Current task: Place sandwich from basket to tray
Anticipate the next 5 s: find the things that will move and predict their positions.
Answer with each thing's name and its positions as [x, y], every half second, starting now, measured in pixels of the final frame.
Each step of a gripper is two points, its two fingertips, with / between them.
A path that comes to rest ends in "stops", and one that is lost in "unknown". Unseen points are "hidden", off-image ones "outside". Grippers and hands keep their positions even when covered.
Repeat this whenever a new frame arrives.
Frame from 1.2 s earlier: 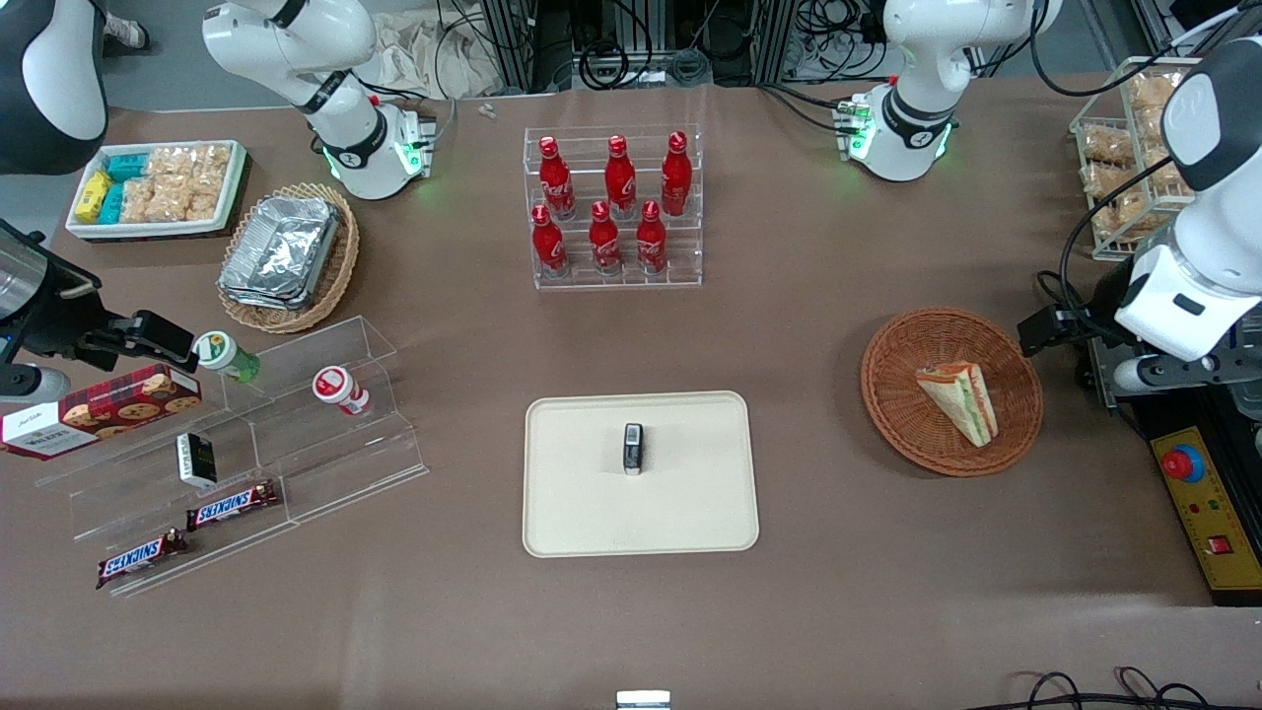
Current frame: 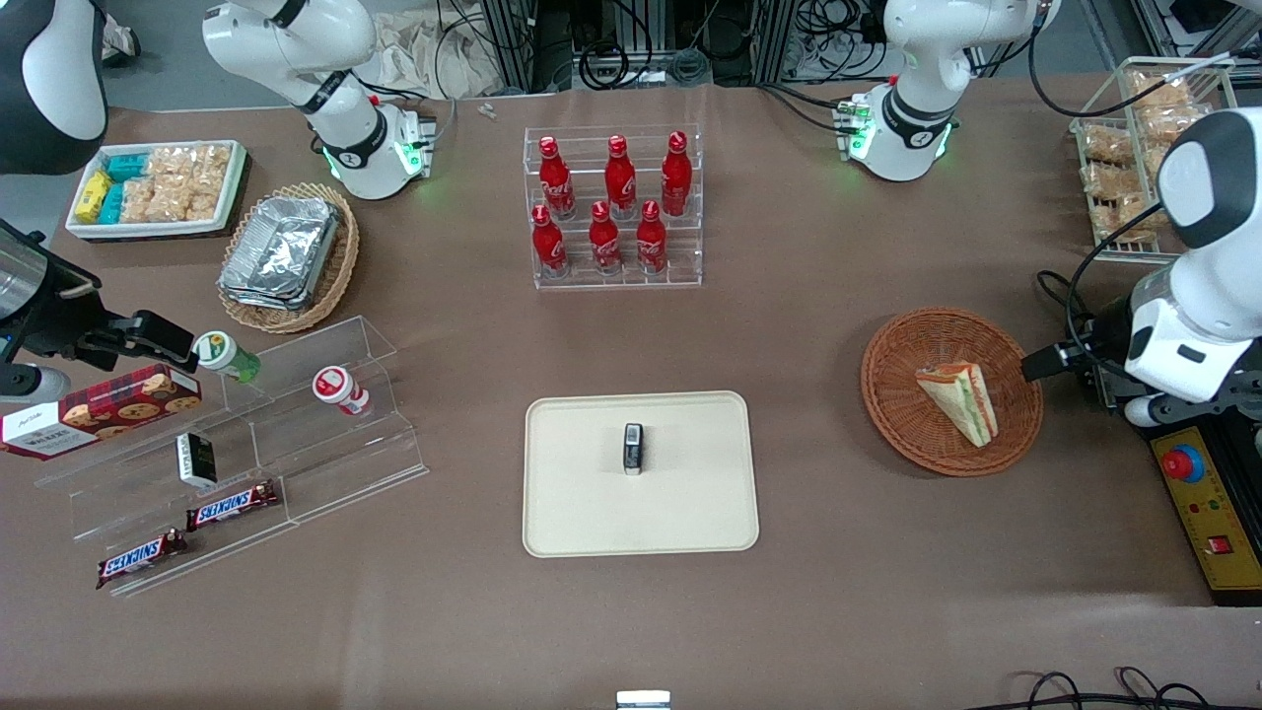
wrapped triangular sandwich: [960, 400] [960, 400] [960, 400] [960, 400] [960, 401] [961, 401] [994, 388] [1028, 375] [1035, 383] [891, 404] [767, 432]
gripper: [1026, 377]/[1089, 358] [998, 408]/[1040, 371] [967, 416]/[996, 376] [953, 412]/[982, 373] [942, 414]/[970, 375] [940, 410]/[959, 385] [954, 404]/[961, 395] [1021, 373]/[1029, 364] [1049, 372]/[1058, 364] [858, 386]/[869, 381] [747, 435]/[756, 431]

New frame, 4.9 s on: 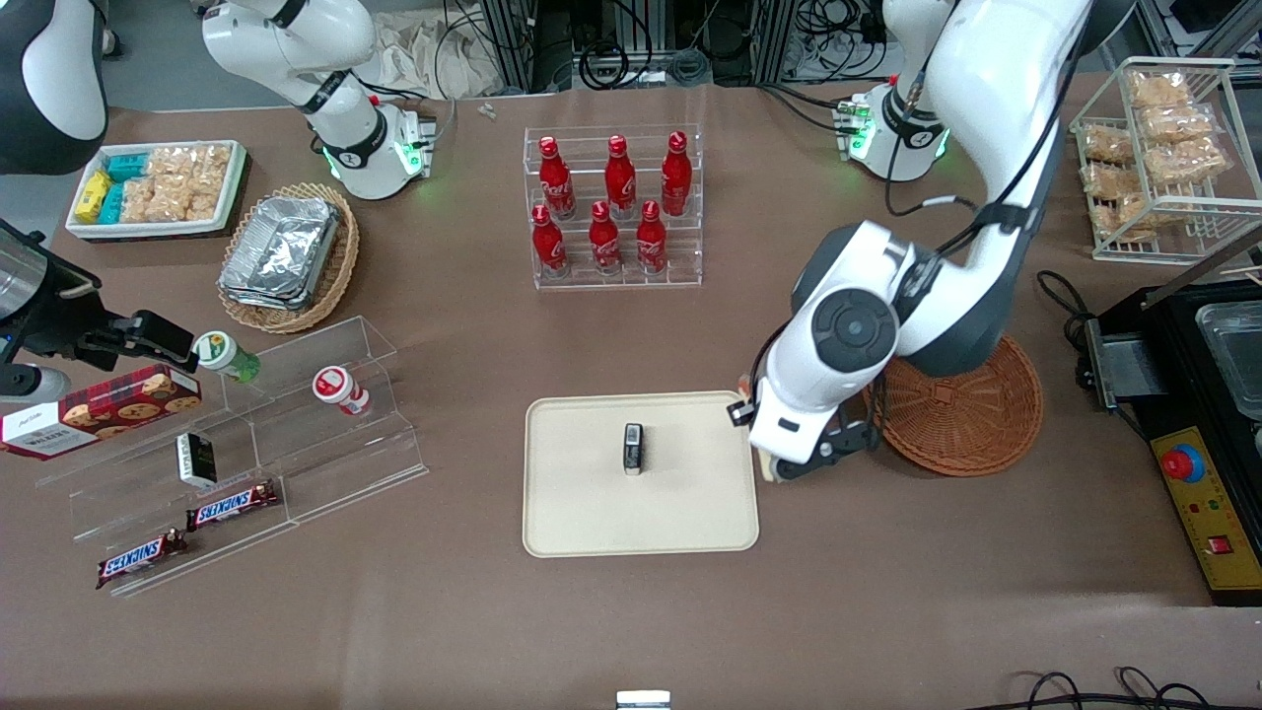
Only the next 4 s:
wrapped triangular sandwich: [767, 432] hidden hidden hidden hidden hidden [724, 467] stops
gripper: [759, 418]/[769, 413] [727, 451]/[736, 448] [716, 442]/[725, 441] [712, 453]/[733, 450] [701, 464]/[755, 458] [743, 469]/[803, 454] [903, 424]/[967, 398] [1011, 371]/[1075, 355] [1027, 350]/[1098, 341]

